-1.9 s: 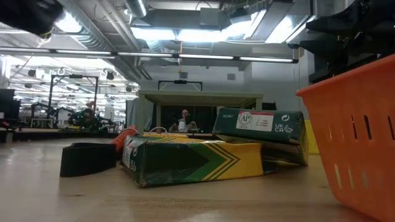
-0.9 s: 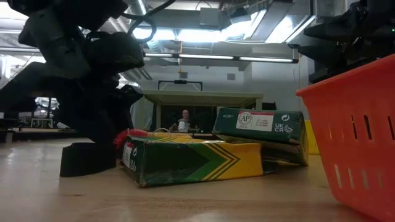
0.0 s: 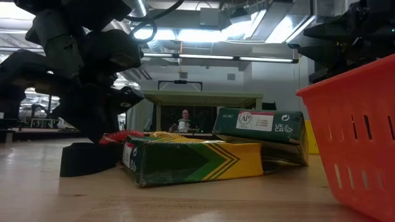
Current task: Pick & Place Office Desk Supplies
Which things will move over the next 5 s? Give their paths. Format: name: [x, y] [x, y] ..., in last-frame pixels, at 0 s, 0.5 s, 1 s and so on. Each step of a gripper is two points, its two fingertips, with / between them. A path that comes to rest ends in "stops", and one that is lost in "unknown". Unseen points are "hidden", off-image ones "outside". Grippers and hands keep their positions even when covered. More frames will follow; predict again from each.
red spiral coil keychain: [122, 139] hidden hidden hidden hidden [75, 126] hidden hidden hidden hidden hidden
left gripper: [106, 142]/[99, 144] [101, 105]/[94, 109] [100, 133]/[90, 135] [90, 128]/[80, 130] [80, 123]/[71, 124] [72, 118]/[63, 120] outside outside outside outside [156, 67]/[142, 68]

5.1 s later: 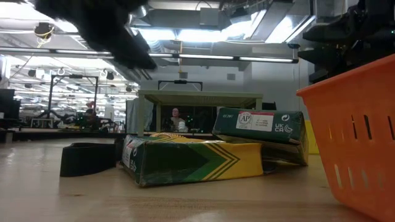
left gripper: [156, 67]/[142, 68] [178, 125]/[172, 128] [175, 130]/[167, 132] [173, 134]/[162, 135] outside outside outside outside outside [38, 35]/[30, 37] [132, 86]/[125, 89]
right gripper: [302, 36]/[297, 54] [302, 36]/[297, 55] [302, 38]/[297, 56] [301, 39]/[297, 57] [301, 40]/[297, 58] [301, 41]/[297, 58] [301, 42]/[297, 59] stops

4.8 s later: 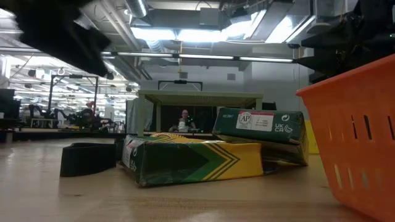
yellow spiral coil keychain: [167, 138] [167, 138] [167, 138] [167, 138] [168, 139] [165, 137] [157, 131] [149, 125] [144, 122] [142, 125] [136, 111]
left gripper: [109, 73]/[102, 76] [168, 105]/[160, 108] [183, 123]/[177, 125] [177, 130]/[170, 132] [171, 137]/[163, 139] [166, 138]/[157, 141] [160, 132]/[153, 134] [155, 125]/[148, 128] [151, 121]/[145, 124] [150, 122]/[145, 125] [144, 108]/[139, 111]

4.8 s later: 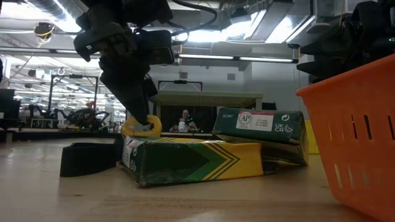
yellow spiral coil keychain: [141, 126] [128, 89] [114, 52] hidden hidden hidden hidden hidden hidden hidden hidden
left gripper: [149, 122]/[144, 125] [136, 86]/[131, 89] [123, 49]/[117, 52] outside outside outside outside outside [165, 117]/[150, 113] [180, 138]/[165, 139] [182, 128]/[169, 131]
right gripper: [300, 50]/[296, 67] [300, 51]/[296, 67] [300, 52]/[296, 68] [300, 54]/[296, 69] [298, 55]/[297, 70] [298, 55]/[297, 70] [298, 55]/[297, 70] [298, 58]/[297, 73] [297, 60]/[297, 75] stops

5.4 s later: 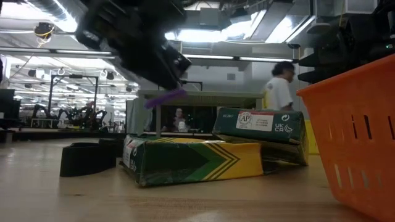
purple spiral coil keychain: [166, 99] [11, 23] hidden hidden hidden hidden hidden hidden hidden hidden hidden
left gripper: [179, 88]/[173, 92] [19, 15]/[12, 18] outside outside outside outside outside [167, 87]/[159, 88] [150, 126]/[143, 129] [144, 139]/[137, 140] [132, 149]/[124, 150]
right gripper: [298, 63]/[297, 77] [298, 64]/[298, 78] [298, 64]/[298, 78] [298, 64]/[298, 78] [298, 64]/[298, 78] [298, 64]/[298, 78] [299, 64]/[298, 78] [299, 68]/[299, 83] [300, 77]/[301, 91] [299, 82]/[302, 96] [299, 83]/[302, 97]

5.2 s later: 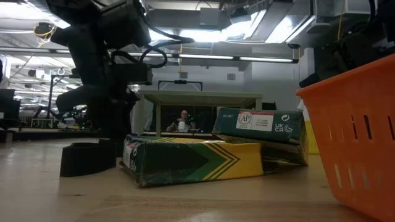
black band: hidden [170, 115] [181, 63] hidden hidden hidden hidden hidden hidden hidden hidden
left gripper: [130, 151]/[122, 152] [164, 118]/[157, 122] [189, 51]/[181, 57] outside [370, 28]/[361, 34] [383, 68]/[374, 76] [393, 105]/[385, 120] [344, 117]/[337, 130] [262, 127]/[255, 131] [218, 131]/[209, 133] [225, 129]/[214, 135]

